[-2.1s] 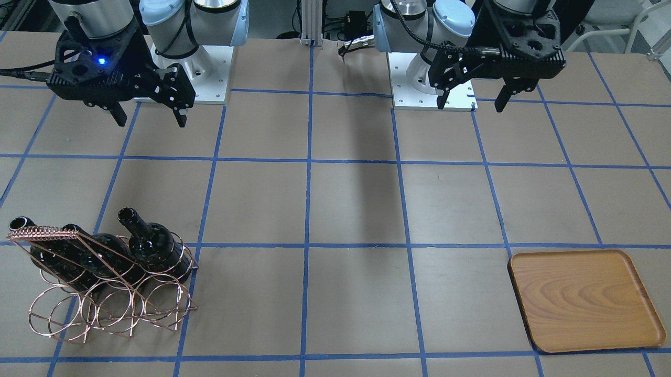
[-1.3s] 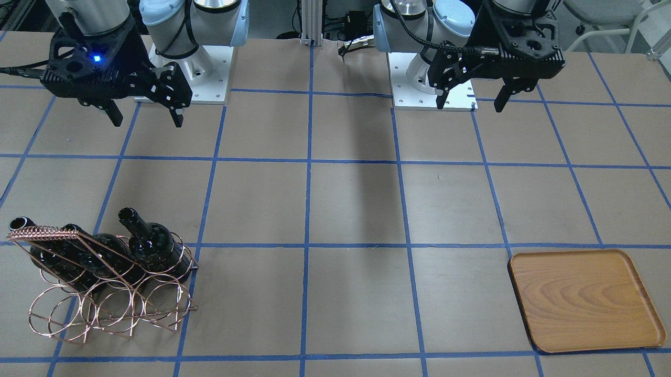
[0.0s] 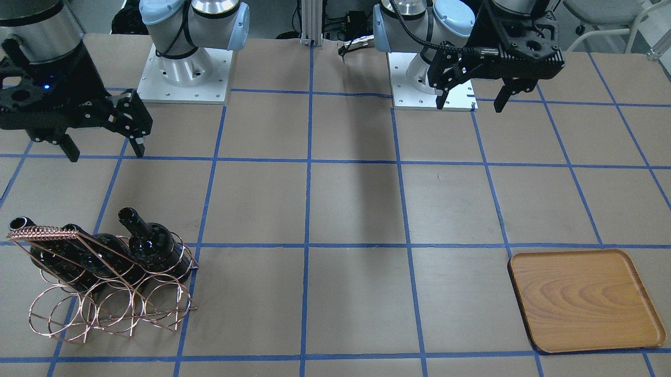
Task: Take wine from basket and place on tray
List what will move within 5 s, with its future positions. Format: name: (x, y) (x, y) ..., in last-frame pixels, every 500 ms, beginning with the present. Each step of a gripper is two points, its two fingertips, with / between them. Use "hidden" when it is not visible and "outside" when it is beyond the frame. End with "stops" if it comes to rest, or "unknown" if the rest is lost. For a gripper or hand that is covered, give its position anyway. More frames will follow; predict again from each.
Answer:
robot's right gripper: (139, 158)/(79, 162) (110, 203)/(47, 212) (104, 223)/(50, 234) (100, 221)/(48, 233) (106, 231)/(60, 241) (105, 232)/(64, 240) (107, 233)/(68, 240) (107, 233)/(73, 240) (103, 232)/(74, 237) (103, 234)/(75, 239) (99, 236)/(79, 240)

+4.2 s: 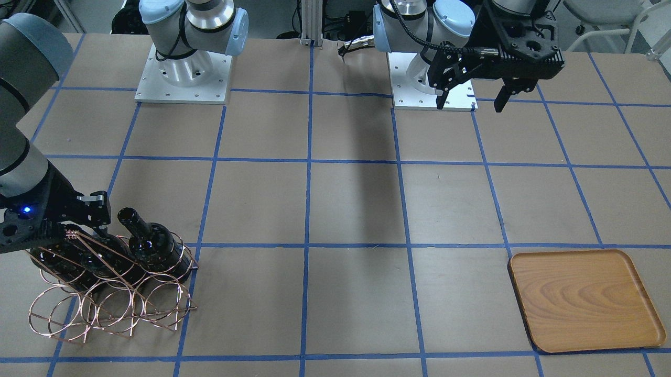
robot's right gripper: (104, 232)/(74, 238) (102, 235)/(76, 240) (98, 237)/(79, 241) (101, 241)/(70, 247) (98, 245)/(69, 251) (101, 240)/(75, 245) (101, 237)/(79, 241) (96, 231)/(76, 235) (92, 232)/(72, 236) (96, 238)/(77, 243) (101, 236)/(71, 243)

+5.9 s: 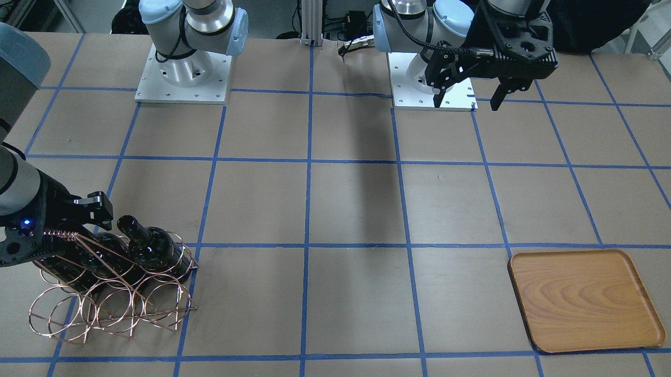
dark wine bottle: (103, 253) (103, 253) (103, 253) (103, 253) (103, 253) (103, 253) (100, 245) (107, 226) (151, 191) (194, 157) (259, 176)
robot's right gripper: (109, 224)/(75, 232) (103, 227)/(73, 234) (101, 233)/(71, 240) (99, 235)/(75, 241) (96, 238)/(77, 242) (96, 237)/(77, 241) (88, 227)/(68, 231) (74, 173)/(51, 176) (106, 124)/(83, 126) (191, 116)/(170, 116) (273, 139)/(254, 138)

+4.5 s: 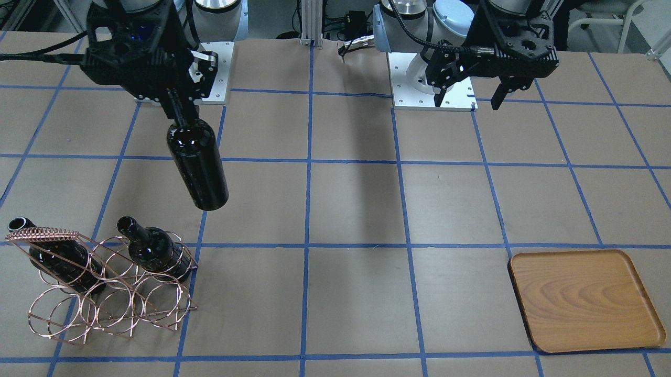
dark wine bottle: (195, 156) (260, 176) (323, 196) (331, 186) (338, 177) (345, 167) stops
robot's left gripper: (490, 110)/(439, 107) (490, 110)/(439, 107) (492, 110)/(441, 108) (494, 110)/(442, 107) (494, 110)/(442, 107) (494, 110)/(442, 107) (493, 109)/(442, 107) (492, 109)/(441, 107) (475, 115)/(425, 113) (417, 118)/(370, 119) (377, 125)/(335, 129)
robot's right gripper: (192, 116)/(171, 117) (275, 139)/(256, 139) (330, 164)/(313, 163) (347, 166)/(331, 164) (354, 150)/(339, 148) (355, 139)/(341, 137) (364, 138)/(332, 134) (346, 146)/(302, 141) (250, 172)/(198, 168) (198, 180)/(142, 173) (219, 173)/(164, 170)

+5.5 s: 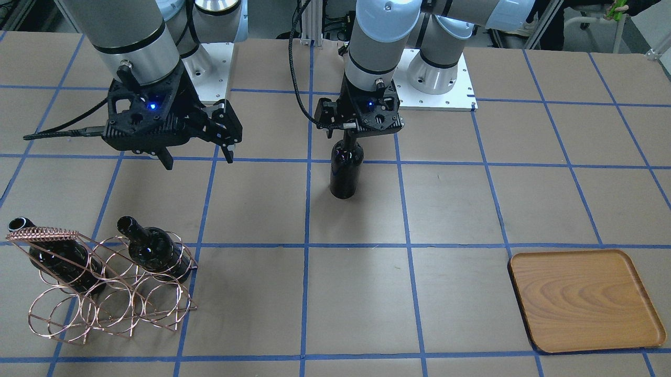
dark wine bottle: (346, 167) (346, 167) (346, 167) (344, 167) (345, 172) (358, 182) (393, 196) (506, 231) (569, 254) (590, 265) (592, 271)
robot's left gripper: (371, 130)/(331, 135) (370, 131)/(330, 136) (365, 132)/(331, 137) (356, 134)/(335, 136) (353, 134)/(339, 136) (371, 143)/(356, 142) (457, 165)/(440, 165) (558, 200)/(541, 198) (613, 224)/(596, 221) (630, 243)/(613, 239) (632, 246)/(612, 242)
robot's right gripper: (230, 161)/(176, 166) (216, 140)/(160, 146) (210, 128)/(153, 131) (203, 128)/(147, 130) stops

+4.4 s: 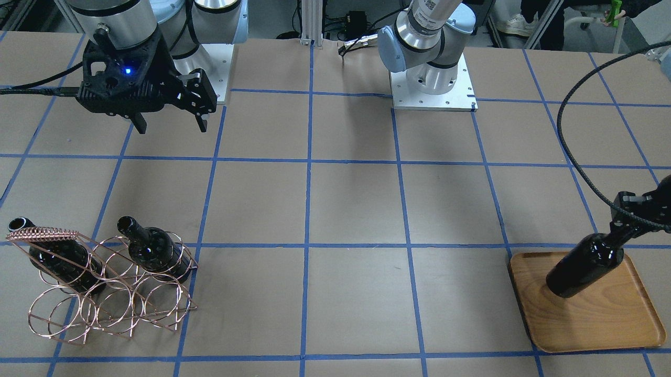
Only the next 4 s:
dark wine bottle: (589, 264) (591, 269) (594, 274) stops
robot's left gripper: (629, 240)/(612, 236) (631, 246)/(613, 241) (647, 244)/(608, 235) (622, 203)/(577, 196) (532, 158)/(483, 158) (473, 137)/(423, 136) (482, 131)/(431, 130) (503, 126)/(456, 126) (506, 122)/(458, 122)

